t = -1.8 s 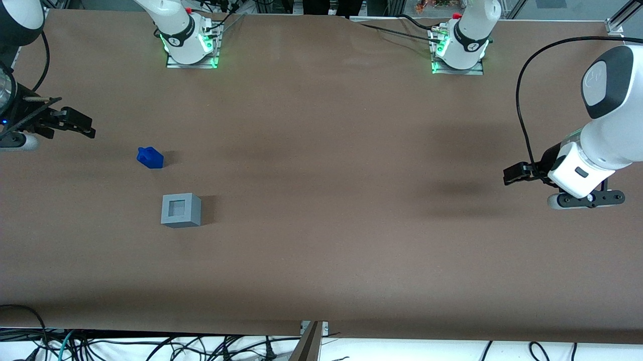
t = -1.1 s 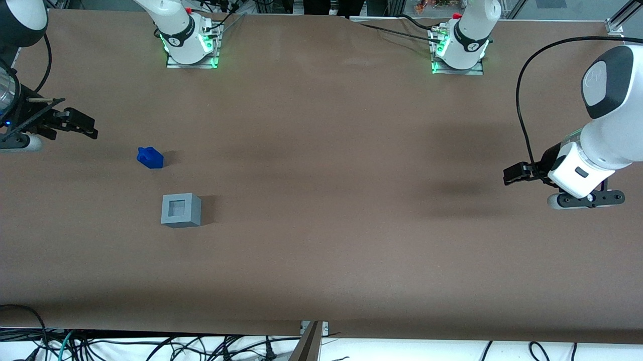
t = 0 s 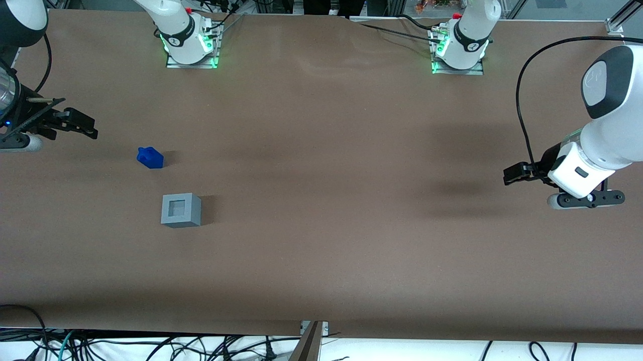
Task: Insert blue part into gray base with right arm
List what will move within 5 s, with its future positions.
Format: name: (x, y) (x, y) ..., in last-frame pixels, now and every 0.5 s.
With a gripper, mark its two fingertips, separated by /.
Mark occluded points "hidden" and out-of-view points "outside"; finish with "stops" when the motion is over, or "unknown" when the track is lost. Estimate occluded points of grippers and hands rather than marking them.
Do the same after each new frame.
blue part: (151, 157) (151, 157) (151, 157) (151, 157) (151, 157) (151, 157) (151, 157) (151, 157) (133, 156) (123, 157) (137, 169)
gripper: (57, 137)/(95, 136) (60, 135)/(97, 134) (81, 132)/(114, 132) (106, 151)/(136, 151) (122, 162)/(149, 162) (135, 161)/(160, 160) (141, 161)/(159, 160) (143, 162)/(157, 161) (129, 160)/(144, 159) (110, 160)/(127, 159) (126, 171)/(144, 171)

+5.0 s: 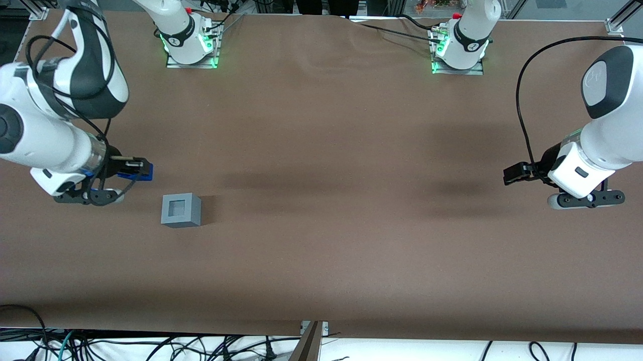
blue part: (139, 170) (154, 200) (163, 207) (172, 206) stops
gripper: (128, 173)/(146, 173) (147, 202)/(164, 202) (156, 209)/(172, 209) (164, 208)/(179, 207) (163, 212)/(178, 211) (163, 210)/(179, 209) (164, 208)/(179, 207) (163, 210)/(179, 209) (164, 210)/(179, 209) (157, 210)/(183, 208) (135, 199)/(167, 196)

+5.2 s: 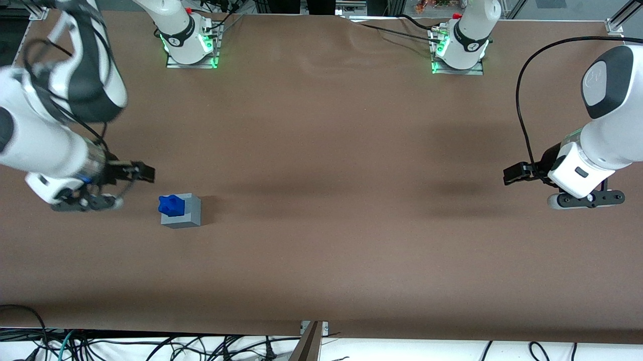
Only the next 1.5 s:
gripper: (117, 181)/(151, 179) (85, 145)/(121, 145) (69, 138)/(105, 139) (72, 133)/(108, 134)

